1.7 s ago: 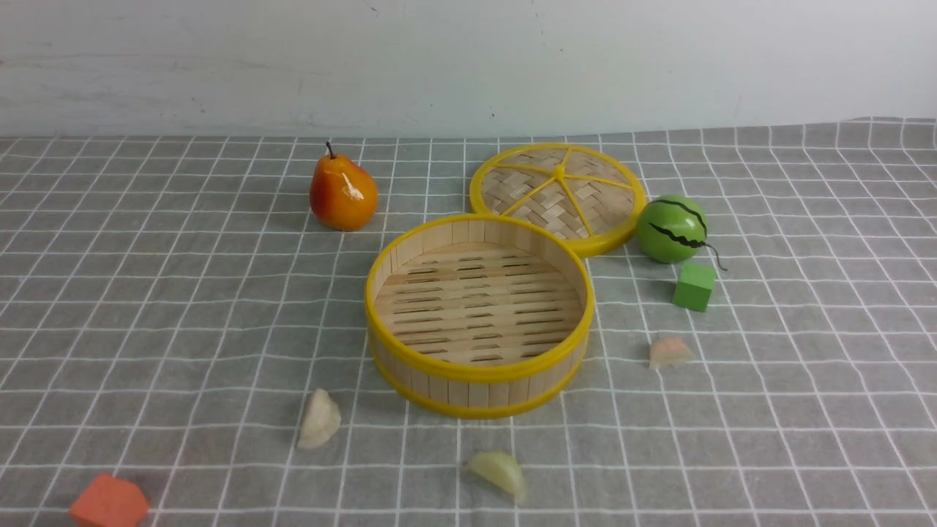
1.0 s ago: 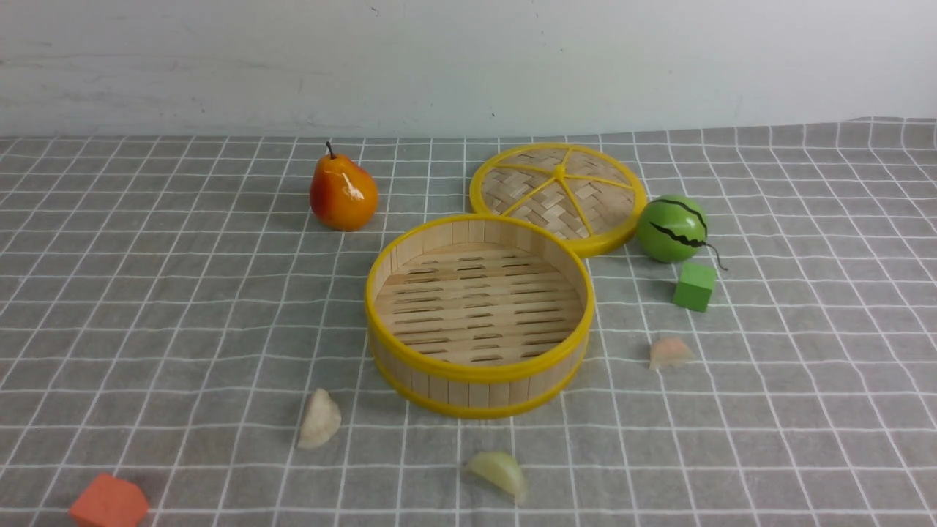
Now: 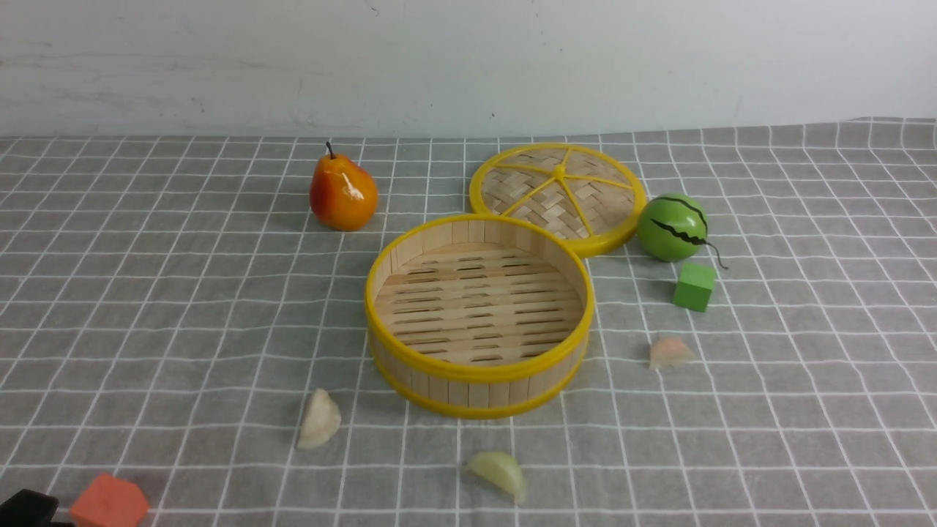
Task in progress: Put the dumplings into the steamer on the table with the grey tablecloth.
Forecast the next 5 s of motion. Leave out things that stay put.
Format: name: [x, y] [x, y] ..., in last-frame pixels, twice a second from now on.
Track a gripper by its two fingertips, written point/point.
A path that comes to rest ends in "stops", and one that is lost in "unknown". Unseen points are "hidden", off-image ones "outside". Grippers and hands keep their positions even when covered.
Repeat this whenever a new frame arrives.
white dumpling: [319, 419] [319, 419] [319, 419] [319, 419] [334, 408] [410, 355] [486, 302] [501, 290] stops
robot's left gripper: outside/[47, 509] [45, 496]/[50, 491] [72, 473]/[72, 473] [253, 414]/[313, 422] [315, 416]/[353, 421] [393, 301]/[420, 304] [495, 281]/[519, 282] [462, 234]/[514, 235] [341, 41]/[343, 41] [128, 391]/[128, 391] [65, 464]/[65, 464]
robot's right gripper: outside outside [840, 477]/[841, 477] [787, 484]/[788, 484] [786, 484]/[788, 483] [785, 481]/[787, 480] [779, 482]/[783, 479] [765, 441]/[768, 438] [547, 425]/[552, 417] [468, 504]/[502, 449] [488, 480]/[506, 456]

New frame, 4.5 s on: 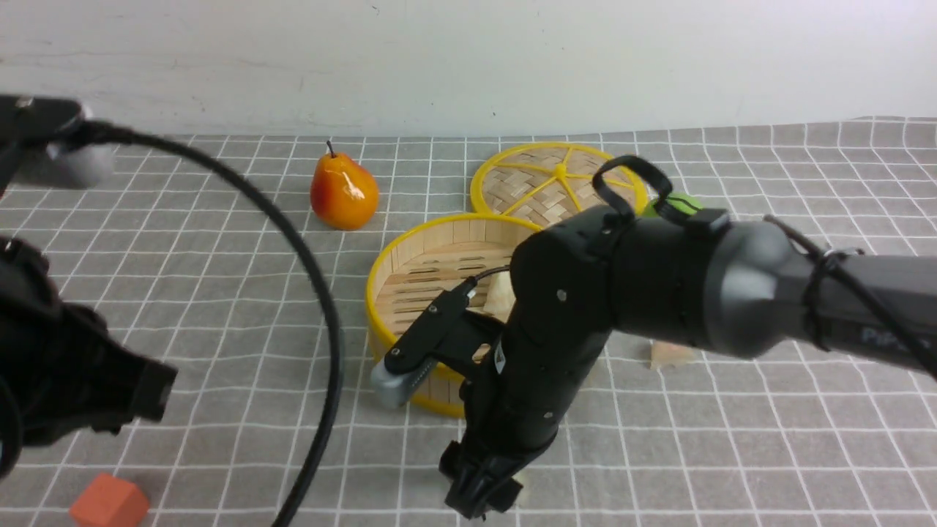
pale green dumpling: hidden [498, 476] [477, 403] [457, 329] [447, 312] stops
pink dumpling: [671, 353] hidden hidden [671, 353] [671, 353] [671, 353] [671, 353] [671, 353] [634, 328] [625, 322] [592, 307]
robot's left gripper: [128, 391]/[128, 391] [65, 464]/[65, 464] [67, 459]/[67, 459] [67, 460]/[67, 460] [62, 467]/[62, 467] [66, 470]/[66, 470] [71, 474]/[72, 474] [68, 480]/[68, 480] [53, 501]/[54, 501] [47, 507]/[50, 508] [47, 507]/[50, 508]
robot's right gripper: [468, 504]/[502, 449] [488, 480]/[506, 456] [427, 274]/[451, 260] [428, 310]/[468, 291] [523, 240]/[578, 204] [683, 329]/[737, 312] [647, 350]/[697, 338] [646, 362]/[679, 354] [664, 285]/[665, 285] [619, 315]/[653, 302] [612, 332]/[634, 324]

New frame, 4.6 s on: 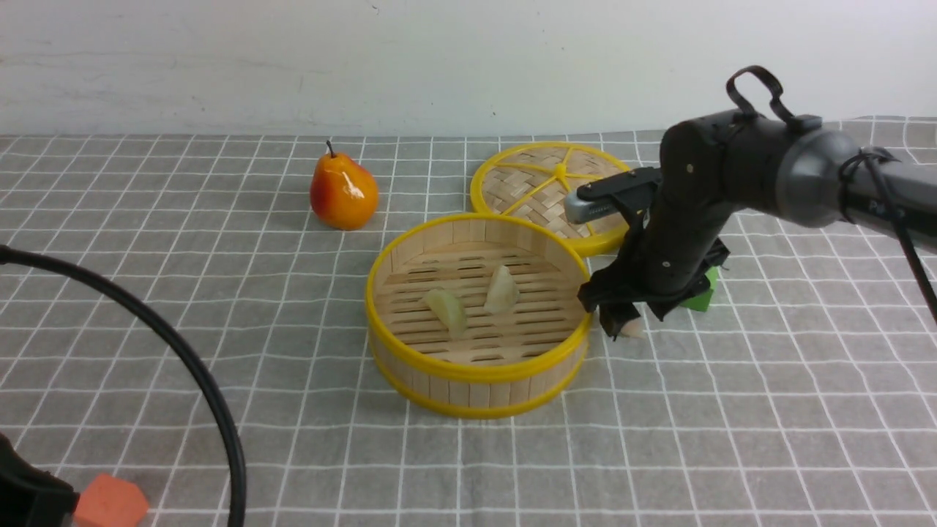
pink dumpling: [625, 322] [584, 303] [543, 283] [520, 300] [502, 325] [495, 335] stops
robot's left gripper: [47, 507]/[50, 508] [47, 507]/[50, 508] [50, 503]/[54, 504] [53, 492]/[59, 493] outside outside outside stops
robot's right gripper: [608, 327]/[652, 310] [615, 330]/[632, 324] [556, 255]/[574, 248] [482, 344]/[505, 331] [506, 255]/[532, 242] [674, 238]/[674, 238] [881, 254]/[882, 254] [866, 326]/[866, 326] outside outside outside

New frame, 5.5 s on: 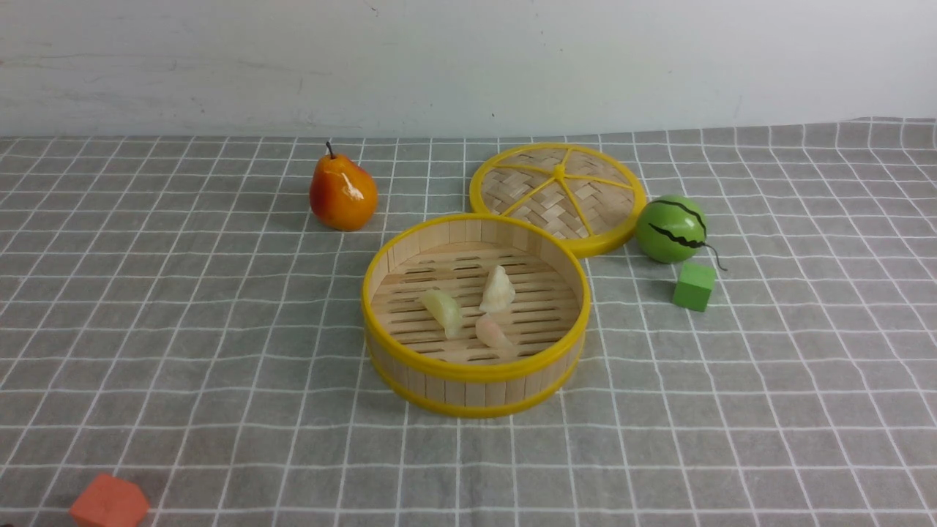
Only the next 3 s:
robot's left gripper: outside [25, 464]/[25, 464] outside outside stops

